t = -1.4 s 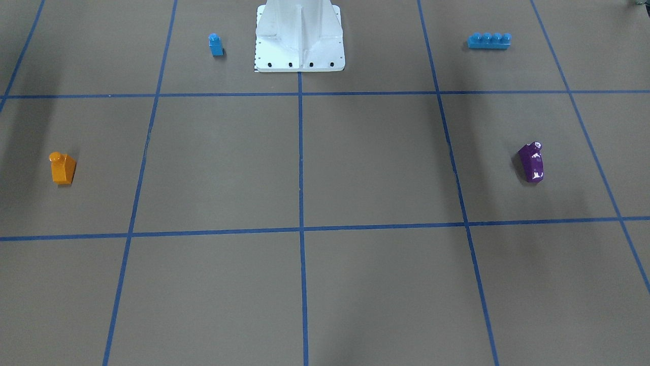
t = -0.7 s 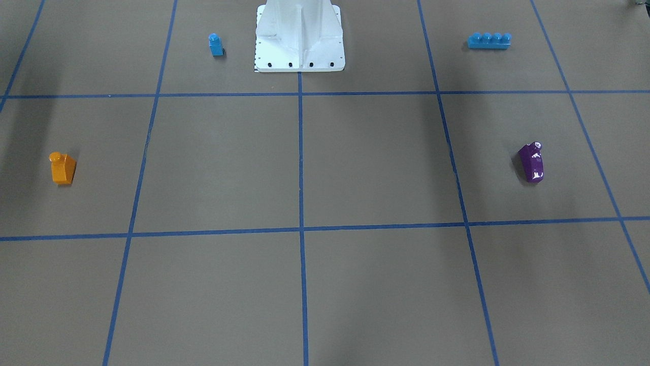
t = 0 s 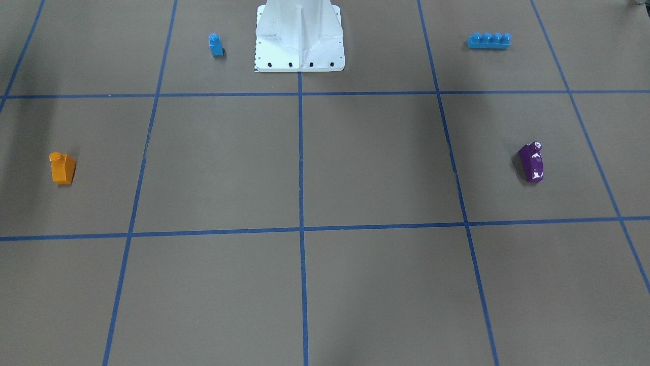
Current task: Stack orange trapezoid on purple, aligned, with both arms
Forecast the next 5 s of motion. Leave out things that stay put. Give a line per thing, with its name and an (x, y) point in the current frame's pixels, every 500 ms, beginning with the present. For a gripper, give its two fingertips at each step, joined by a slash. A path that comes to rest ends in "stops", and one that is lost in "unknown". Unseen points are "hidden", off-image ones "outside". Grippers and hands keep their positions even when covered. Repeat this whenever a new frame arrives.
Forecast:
purple trapezoid block: (531, 163) (531, 163) (531, 163) (531, 163) (531, 163) (531, 163) (531, 163) (531, 163) (526, 161) (480, 154) (384, 137)
robot's left gripper: outside outside outside/(623, 133) (602, 152)/(568, 147) (572, 153)/(538, 150) (553, 155)/(521, 153) (543, 159)/(524, 158) (541, 159)/(525, 158) (530, 156)/(517, 155) (486, 150)/(472, 149) (372, 129)/(358, 129)

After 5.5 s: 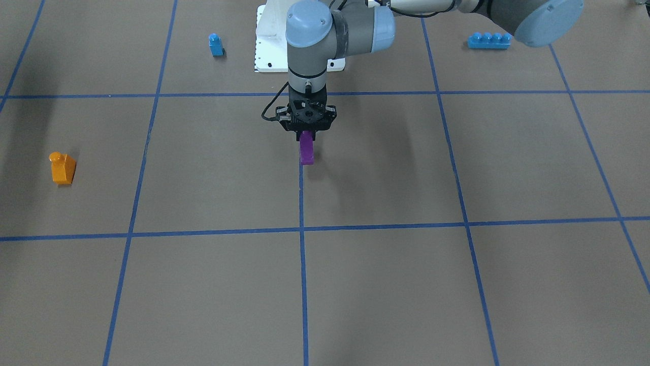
purple trapezoid block: (307, 145) (304, 152) (302, 154) stops
robot's left gripper: (312, 140)/(299, 141) (308, 150)/(295, 150) (307, 149)/(294, 149) (305, 153)/(292, 153) (304, 154)/(291, 153) (304, 154)/(292, 154) (305, 154)/(292, 154) (313, 152)/(284, 151) (340, 134)/(302, 130) (454, 113)/(414, 103) (596, 127)/(549, 108)
robot's right gripper: outside outside outside outside outside outside outside outside outside outside (45, 137)/(4, 142)

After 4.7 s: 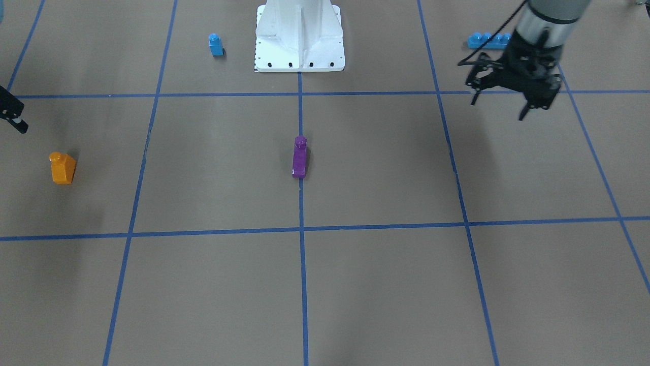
orange trapezoid block: (62, 169) (62, 169) (62, 169) (65, 169) (69, 170) (88, 167) (148, 157) (210, 148) (275, 141) (297, 139) (297, 139)
robot's left gripper: (515, 118)/(472, 104) (629, 129)/(581, 108) (640, 127)/(592, 107) (639, 126)/(592, 106) (639, 126)/(592, 106) outside/(616, 109) outside outside outside stops
robot's right gripper: (23, 131)/outside (56, 146)/(17, 149) (70, 157)/(38, 159) (76, 164)/(53, 165) (73, 167)/(59, 168) (85, 168)/(72, 169) (127, 162)/(113, 163) (230, 141)/(216, 141) (297, 137)/(284, 135) (306, 138)/(293, 137) (306, 138)/(293, 137)

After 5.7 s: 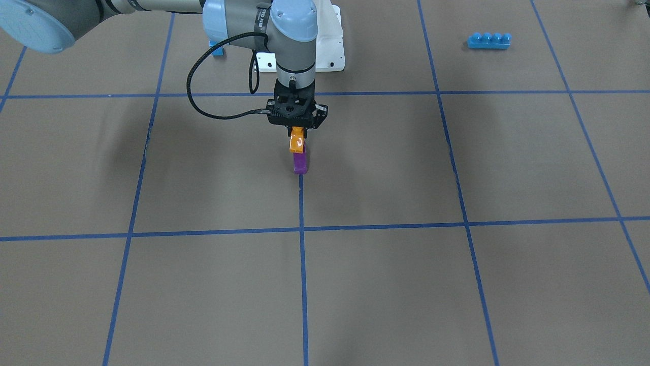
robot's right gripper: (304, 137)/(291, 136) (305, 136)/(292, 135) (304, 136)/(291, 136) (304, 136)/(291, 136) (304, 135)/(292, 136) (305, 134)/(293, 135) (308, 134)/(296, 135) (316, 130)/(285, 133) (308, 125)/(271, 128) (244, 138)/(200, 141) (113, 159)/(61, 169)

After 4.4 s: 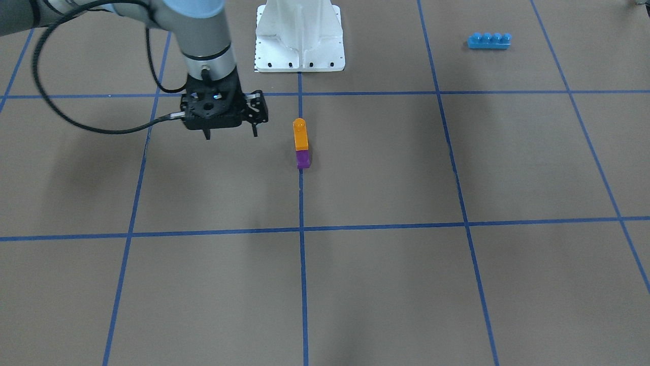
robot's right gripper: (255, 135)/(212, 138) (133, 158)/(83, 167) outside outside outside stops

